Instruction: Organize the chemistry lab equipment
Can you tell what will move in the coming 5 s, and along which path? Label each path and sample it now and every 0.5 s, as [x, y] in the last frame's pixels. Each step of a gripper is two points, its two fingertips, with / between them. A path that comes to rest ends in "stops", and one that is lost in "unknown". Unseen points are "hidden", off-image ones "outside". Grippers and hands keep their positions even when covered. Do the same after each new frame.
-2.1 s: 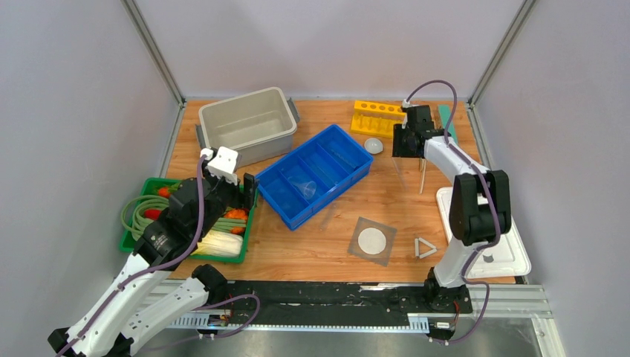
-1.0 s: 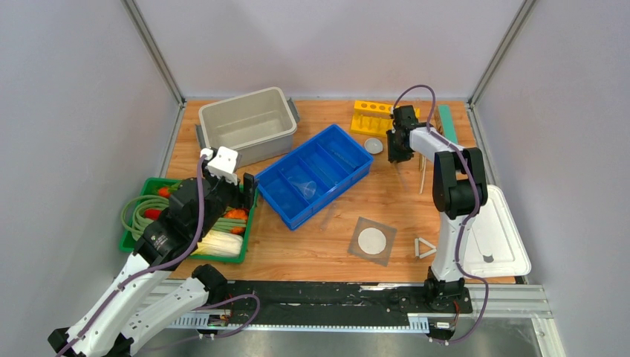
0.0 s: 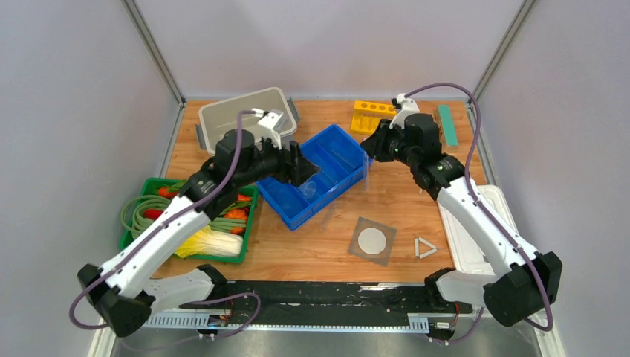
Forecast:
clear glass test tube: [367, 173] [354, 173] [342, 174] [337, 174] [332, 174] [328, 175] [328, 176] hidden hidden hidden [410, 116]
robot's left gripper: [301, 160]/[319, 168] [334, 164]/[347, 169] [341, 166]/[348, 170] [342, 172]/[344, 173] [334, 174]/[335, 177] [332, 177]/[333, 180] [331, 177]/[333, 180] [315, 172]/[327, 189] [266, 170]/[285, 185] [258, 167]/[278, 180] [258, 167]/[278, 180]
robot's right gripper: [363, 144]/[367, 144] [342, 151]/[345, 151] [345, 149]/[348, 149] [346, 154]/[353, 154] [343, 155]/[356, 153] [336, 159]/[345, 158] [337, 157]/[340, 157] [373, 124]/[377, 123] [416, 100]/[420, 100] [414, 93]/[418, 94] [410, 98]/[413, 98]

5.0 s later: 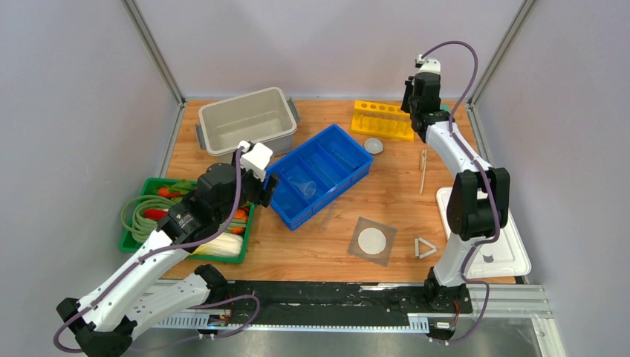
clear glass test tube: [328, 216] [328, 216] [328, 216] [328, 216] [328, 216] [328, 216] hidden hidden hidden [335, 216] [340, 220]
robot's left gripper: [258, 167]/[278, 180] [258, 167]/[278, 180] [257, 167]/[277, 179] [277, 182]/[293, 193] [310, 202]/[321, 210] [319, 215]/[329, 222] [322, 221]/[331, 227] [322, 226]/[328, 230] [321, 229]/[325, 232] [327, 225]/[330, 228] [332, 228]/[335, 232]
robot's right gripper: [409, 98]/[413, 98] [405, 104]/[410, 104] [400, 106]/[412, 107] [392, 138]/[419, 143] [402, 163]/[428, 168] [405, 168]/[433, 172] [407, 167]/[436, 171] [406, 167]/[434, 172] [384, 181]/[405, 185] [366, 199]/[374, 202] [354, 210]/[362, 214]

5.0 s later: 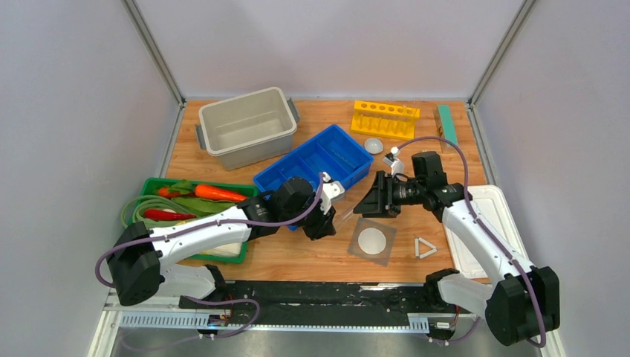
clear glass test tube: [341, 220] [341, 221] [342, 214] [344, 206] [372, 137] [392, 111] [395, 116] [395, 118] [395, 120] stops
robot's left gripper: [332, 228]/[335, 232] [334, 229]/[336, 233] [334, 229]/[336, 233] [327, 222]/[337, 238] [295, 182]/[311, 201] [260, 182]/[278, 199] stops
robot's right gripper: [354, 210]/[362, 214] [347, 213]/[353, 215] [348, 210]/[351, 211] [351, 200]/[354, 201] [378, 131]/[383, 131] [393, 98]/[398, 98] [396, 105]/[401, 105] [393, 108]/[398, 108] [392, 105]/[397, 105] [394, 104]/[400, 104] [391, 110]/[396, 110]

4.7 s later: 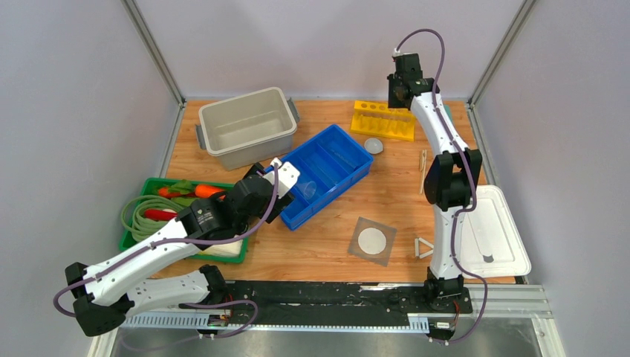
wooden test tube clamp: [422, 172] [422, 172] [422, 172] [422, 172] [422, 172] [421, 173] [398, 175] [353, 178] [341, 186] [332, 192] [314, 179]
robot's left gripper: [258, 181]/[277, 198] [259, 181]/[277, 198] [257, 180]/[275, 196] [254, 179]/[273, 194] [251, 178]/[270, 193] [252, 179]/[269, 192] [258, 181]/[274, 192] [295, 174]/[314, 185] [317, 170]/[338, 181] [324, 169]/[335, 173] [331, 172]/[331, 172]
robot's right gripper: [394, 105]/[400, 104] [388, 110]/[397, 110] [386, 116]/[400, 116] [407, 162]/[419, 164] [418, 177]/[428, 180] [421, 186]/[423, 186] [406, 183]/[406, 183] [355, 198]/[355, 198] [338, 211]/[338, 211] [332, 215]/[332, 215] [325, 218]/[336, 212]

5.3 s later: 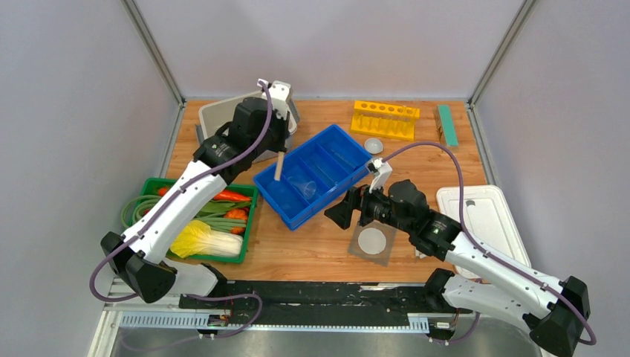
wooden test tube clamp: [282, 154] hidden hidden [261, 133] stops
white clay triangle: [423, 248] [423, 248] [423, 248] [423, 248] [423, 248] [423, 248] [422, 246] [417, 242] [413, 240] [405, 228] [365, 211]
robot's left gripper: [288, 134]/[288, 134] [259, 108]/[259, 108] [249, 112]/[251, 113] [249, 114]/[260, 121] [249, 122]/[263, 127] [243, 177]/[256, 182] [241, 179]/[254, 183] [240, 178]/[253, 183] [239, 178]/[252, 182] [251, 181]/[263, 185] [290, 182]/[300, 189]
robot's right gripper: [325, 212]/[346, 203] [332, 214]/[354, 203] [337, 206]/[363, 198] [348, 205]/[377, 206] [362, 223]/[389, 233] [403, 215]/[423, 233] [412, 230]/[427, 248] [407, 234]/[418, 246] [410, 233]/[410, 233] [403, 214]/[403, 214] [361, 205]/[361, 205]

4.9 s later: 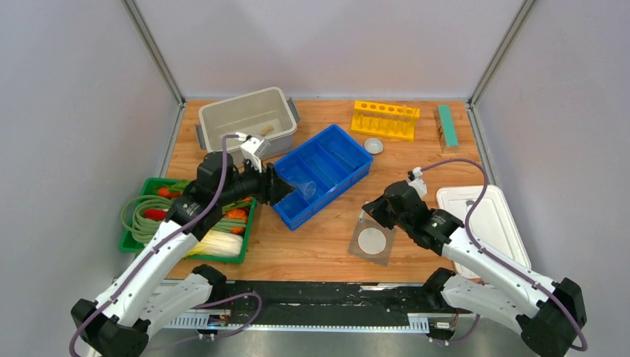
white clay triangle: [368, 212] [347, 203] [341, 197] hidden hidden hidden hidden [246, 134] [253, 135] stops
robot's left gripper: [285, 181]/[295, 187] [316, 194]/[326, 203] [335, 194]/[345, 204] [339, 204]/[339, 204] [328, 196]/[328, 196] [281, 143]/[281, 143] [246, 123]/[246, 123] [245, 132]/[252, 131] [243, 123]/[257, 123] [265, 178]/[276, 181] [265, 183]/[275, 188]
robot's right gripper: [365, 208]/[366, 208] [344, 194]/[345, 195] [341, 194]/[341, 194] [344, 191]/[344, 191] [359, 190]/[377, 204] [381, 201]/[402, 212] [393, 200]/[415, 209] [396, 198]/[420, 209] [387, 192]/[414, 205] [397, 162]/[414, 175] [391, 153]/[399, 160]

